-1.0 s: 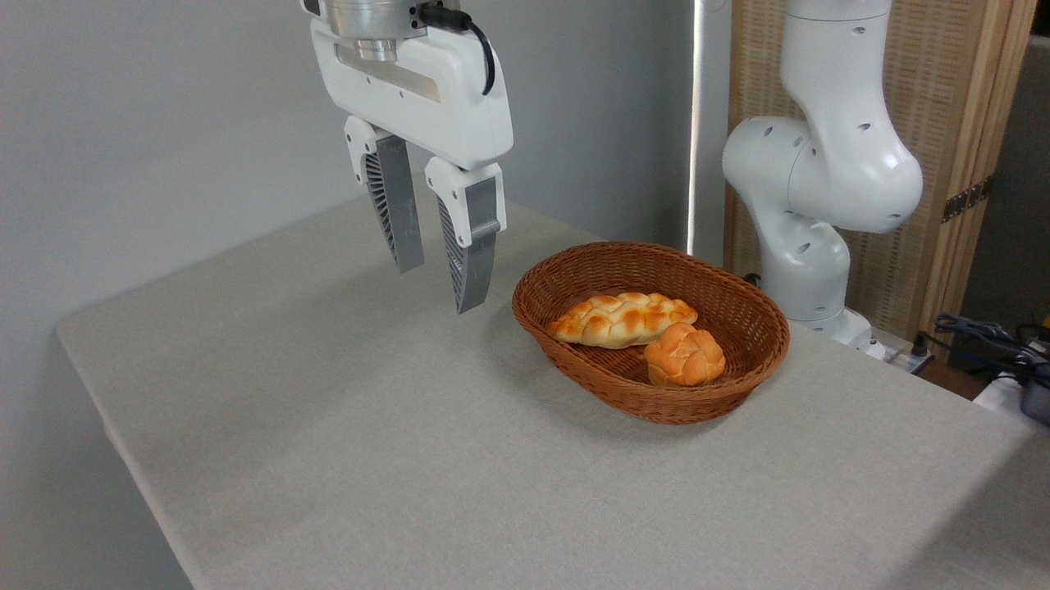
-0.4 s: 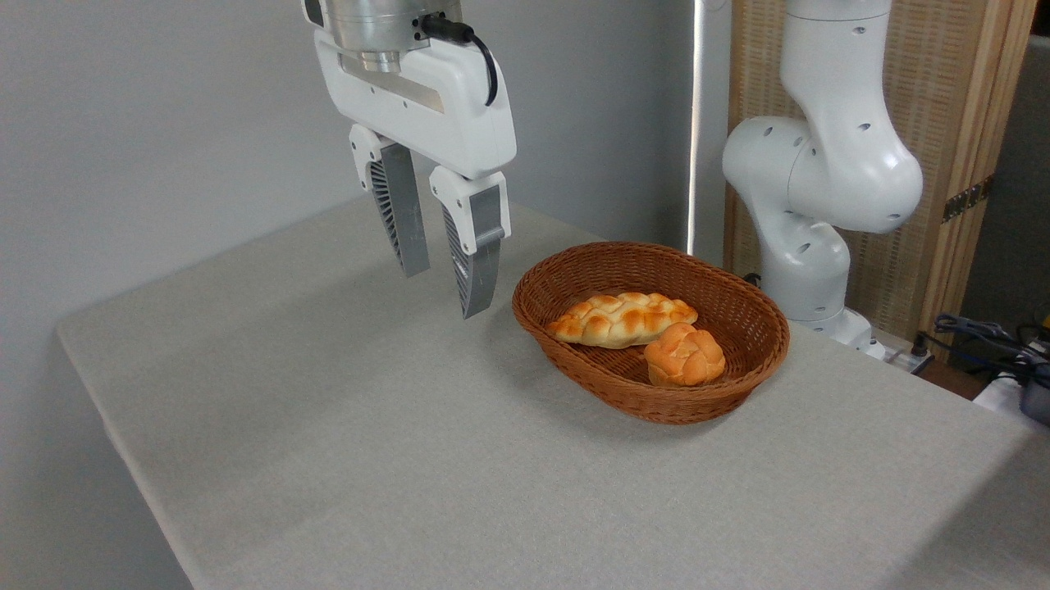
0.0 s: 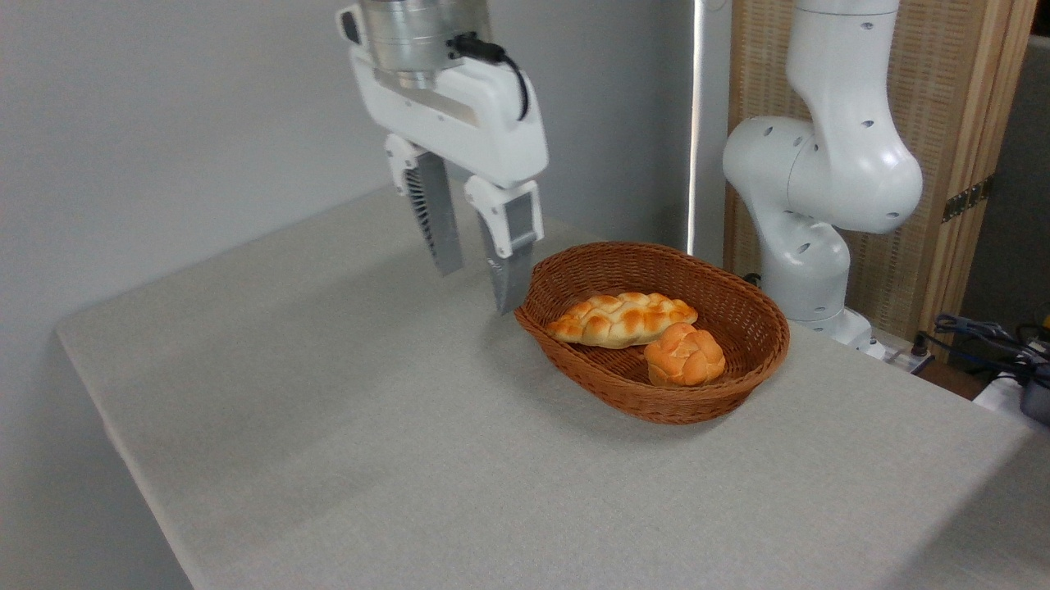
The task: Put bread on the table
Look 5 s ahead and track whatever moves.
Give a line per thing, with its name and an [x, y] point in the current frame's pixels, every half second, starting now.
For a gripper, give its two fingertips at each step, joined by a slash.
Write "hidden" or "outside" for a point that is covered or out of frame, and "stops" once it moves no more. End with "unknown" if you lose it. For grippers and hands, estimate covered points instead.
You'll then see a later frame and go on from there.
long braided bread loaf: [622, 320] [622, 320] [622, 320] [622, 322] [622, 323] [617, 318] [595, 296] [572, 273] [482, 306] [376, 352] [380, 366]
robot gripper: [450, 272]/[509, 311] [551, 270]/[596, 305] [582, 288]/[620, 323] [598, 306]/[633, 336] [604, 317]/[635, 343] [607, 316]/[626, 334] [585, 292]/[604, 309] [562, 267]/[582, 284] [475, 297]/[491, 316] [371, 341]/[384, 362] [376, 356]/[388, 377]

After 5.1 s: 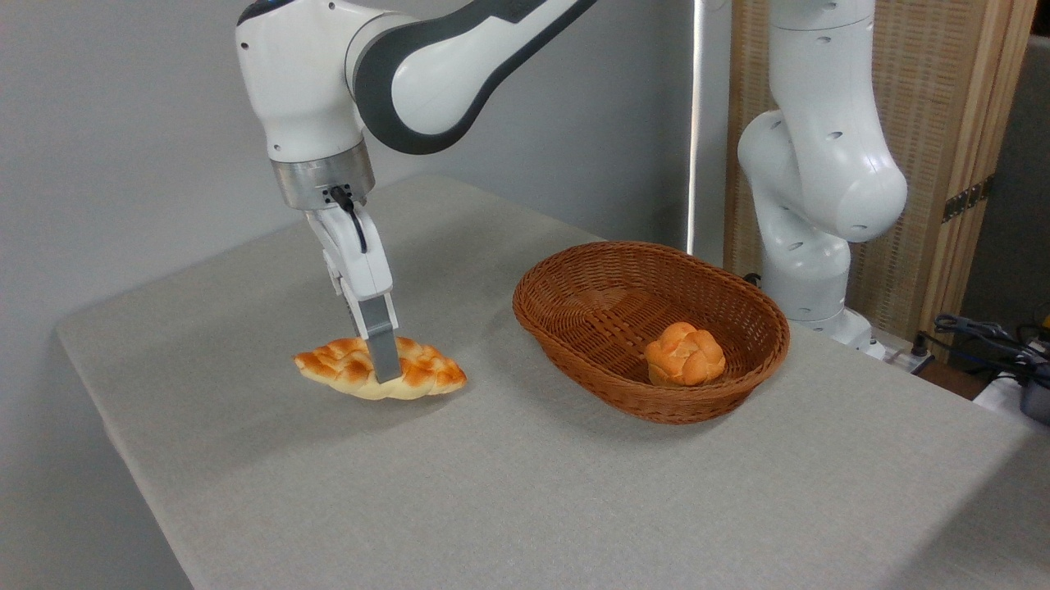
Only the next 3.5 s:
long braided bread loaf: [381, 369] [375, 399] stops
robot gripper: [377, 359]/[389, 380] [368, 351]/[392, 387] [385, 322]/[427, 360] [409, 287]/[470, 325] [420, 274]/[488, 311] stops

